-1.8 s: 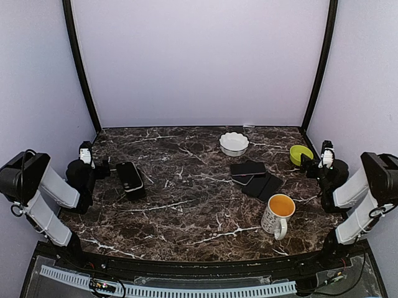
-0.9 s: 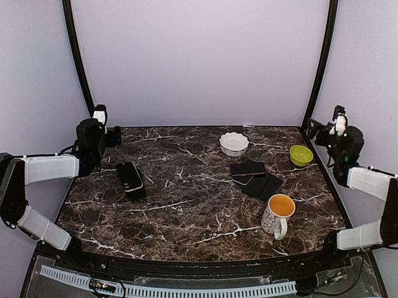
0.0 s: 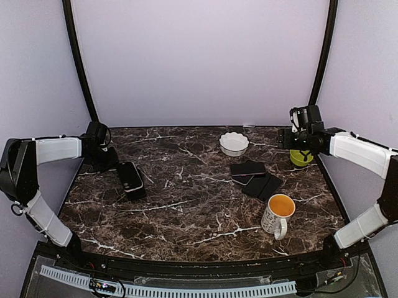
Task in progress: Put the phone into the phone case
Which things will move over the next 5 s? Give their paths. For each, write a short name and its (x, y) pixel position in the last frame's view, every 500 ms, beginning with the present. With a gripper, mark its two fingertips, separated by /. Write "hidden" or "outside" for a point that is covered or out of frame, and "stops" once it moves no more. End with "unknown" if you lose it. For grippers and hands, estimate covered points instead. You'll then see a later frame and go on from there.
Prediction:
black phone case: (129, 176) (129, 175) (128, 174) (142, 161) (157, 149) (160, 144) (162, 144) (185, 154) (192, 162) (185, 153) (184, 128)
robot's left gripper: (110, 167)/(118, 164) (115, 172)/(118, 171) (117, 169)/(117, 169) (122, 144)/(123, 144) (146, 132)/(147, 132) (146, 128)/(147, 128) (144, 126)/(145, 126) (148, 132)/(164, 142) (173, 146)/(177, 159) (171, 154)/(172, 156) (165, 125)/(166, 126)
robot's right gripper: (277, 139)/(296, 140) (272, 143)/(291, 143) (269, 143)/(288, 142) (248, 138)/(267, 135) (171, 137)/(183, 130) (166, 145)/(172, 141) (166, 154)/(166, 154) (201, 154)/(202, 153) (205, 170)/(205, 168) (199, 174)/(198, 161) (196, 144)/(202, 130)

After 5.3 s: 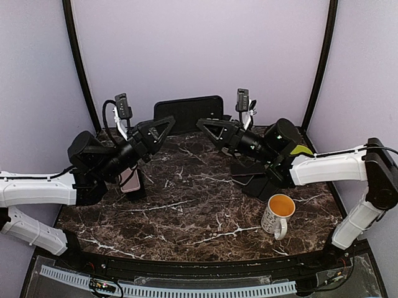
black phone case: (188, 115) (190, 113) (190, 122) (196, 142) (197, 153) (194, 144) (193, 140) (192, 172) (190, 189) (194, 196) (195, 199)
robot's left gripper: (172, 118)/(173, 118) (176, 118)/(177, 120) (166, 127)/(175, 140) (182, 152)/(186, 163) (186, 153)/(187, 155) (181, 146)/(182, 148) (154, 118)/(176, 121) (134, 144)/(157, 141) (132, 145)/(155, 145) stops
robot's right gripper: (198, 123)/(200, 117) (204, 116)/(204, 115) (205, 139)/(205, 137) (206, 149)/(206, 146) (204, 156)/(204, 143) (195, 152)/(196, 146) (199, 143)/(200, 142) (195, 181)/(196, 182) (192, 193)/(193, 193) (197, 200)/(201, 201) (201, 198)/(210, 198)

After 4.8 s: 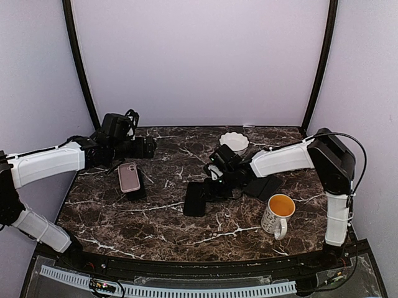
robot's left gripper: (132, 145)/(155, 145) (135, 147)/(157, 148) (136, 148)/(158, 148) (137, 149)/(159, 150) (141, 150)/(162, 151) (142, 152)/(163, 154) (146, 154)/(165, 156) (191, 157)/(206, 165) (215, 171)/(225, 175) (223, 174)/(233, 177) (223, 173)/(233, 176)
robot's right gripper: (200, 199)/(208, 200) (201, 195)/(209, 195) (200, 195)/(207, 194) (231, 149)/(242, 151) (264, 155)/(273, 160) (262, 167)/(268, 171) (262, 168)/(267, 172) (261, 167)/(266, 170) (259, 166)/(262, 169) (257, 164)/(259, 165) (250, 160)/(251, 161)

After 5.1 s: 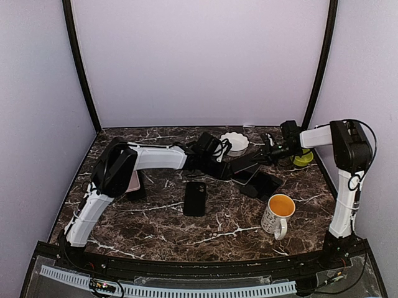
dark phone with purple edge: (246, 163) (238, 150) (214, 161) (189, 172) (182, 166) (175, 160) (163, 143) (161, 142) (162, 143) (173, 146) (222, 131)
robot's left gripper: (223, 173)/(233, 176) (217, 162)/(228, 171) (180, 150)/(183, 175) (177, 168)/(178, 183) (181, 173)/(181, 181) (176, 171)/(177, 173) (158, 153)/(160, 154) (158, 151)/(159, 152) (158, 152)/(159, 153) (161, 153)/(168, 158) (183, 155)/(193, 166)
robot's right gripper: (250, 159)/(251, 161) (247, 144)/(248, 145) (214, 157)/(214, 155) (194, 160)/(194, 158) (197, 159)/(196, 157) (193, 154)/(197, 137) (165, 139)/(187, 133) (152, 133)/(174, 130) (152, 137)/(167, 134) (164, 139)/(180, 136) (215, 122)/(232, 121)

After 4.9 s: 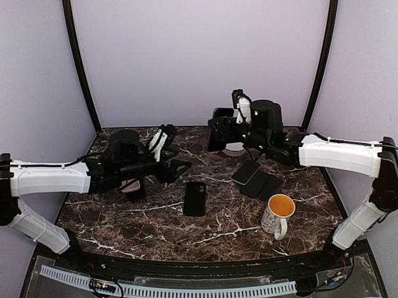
black phone case: (195, 199) (195, 199) (196, 199) (207, 197) stops
dark phone with purple edge: (220, 130) (236, 140) (239, 141) (245, 140) (241, 139) (213, 173) (209, 188) (208, 193) (208, 195) stops
robot's left gripper: (178, 153)/(190, 165) (176, 188)/(183, 195) (178, 203)/(183, 210) (198, 200)/(203, 206) (175, 161)/(187, 166) (141, 153)/(162, 157) (141, 152)/(162, 156) (142, 155)/(163, 159) stops
robot's right gripper: (209, 123)/(226, 122) (225, 134)/(242, 131) (228, 135)/(246, 131) (235, 134)/(252, 130) (230, 132)/(248, 129) (200, 166)/(218, 162) (196, 184)/(214, 180) (197, 188)/(214, 183) stops

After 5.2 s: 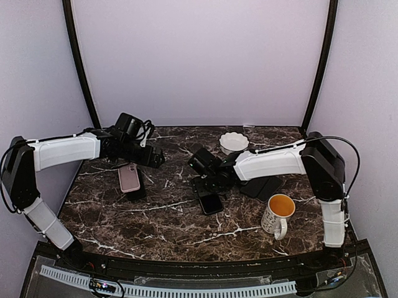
robot's right gripper: (197, 190)/(214, 185) (198, 192)/(216, 186) (202, 193)/(219, 186) (202, 198)/(219, 188) (202, 196)/(216, 188) (205, 203)/(209, 200) (208, 203)/(212, 201) (207, 190)/(228, 181) (225, 203)/(231, 200) (223, 205)/(238, 198) (207, 210)/(229, 199)

